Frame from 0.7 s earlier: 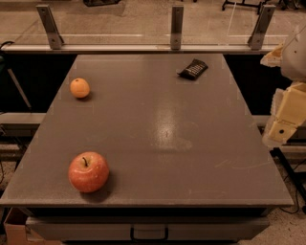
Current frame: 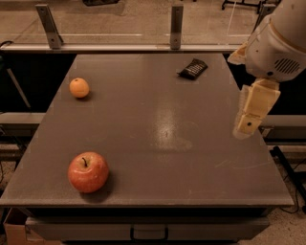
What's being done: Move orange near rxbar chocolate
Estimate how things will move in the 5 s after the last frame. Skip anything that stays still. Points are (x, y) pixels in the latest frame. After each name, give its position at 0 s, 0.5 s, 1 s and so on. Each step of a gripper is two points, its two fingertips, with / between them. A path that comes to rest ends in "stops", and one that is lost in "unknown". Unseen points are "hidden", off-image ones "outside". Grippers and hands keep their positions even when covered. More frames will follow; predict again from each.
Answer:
orange: (79, 88) (80, 88) (80, 88) (80, 88) (80, 88) (80, 88) (80, 88) (80, 88) (80, 88) (85, 83) (98, 77)
robot gripper with cream fingers: (240, 135)/(229, 60) (208, 129)/(198, 57) (176, 123)/(167, 55) (147, 116)/(141, 53) (124, 108)/(124, 50) (104, 103)/(110, 51) (90, 102)/(102, 56) (79, 101)/(91, 63) (70, 99)/(77, 77) (75, 92)/(80, 77) (88, 85)/(93, 70)

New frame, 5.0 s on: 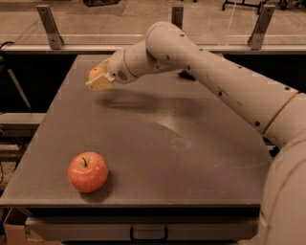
orange: (98, 77) (119, 72) (141, 67) (169, 50) (196, 41) (212, 41) (213, 50) (213, 60) (209, 66) (205, 70) (204, 71)
robot gripper with cream fingers: (88, 85)/(93, 70) (109, 80)/(115, 65) (129, 75)/(136, 60) (156, 59)/(164, 43) (184, 49)/(192, 33) (201, 49)/(209, 33) (201, 57)/(209, 43) (202, 65)/(210, 52) (197, 72)/(206, 59) (191, 81)/(205, 60) (192, 82)/(218, 47)

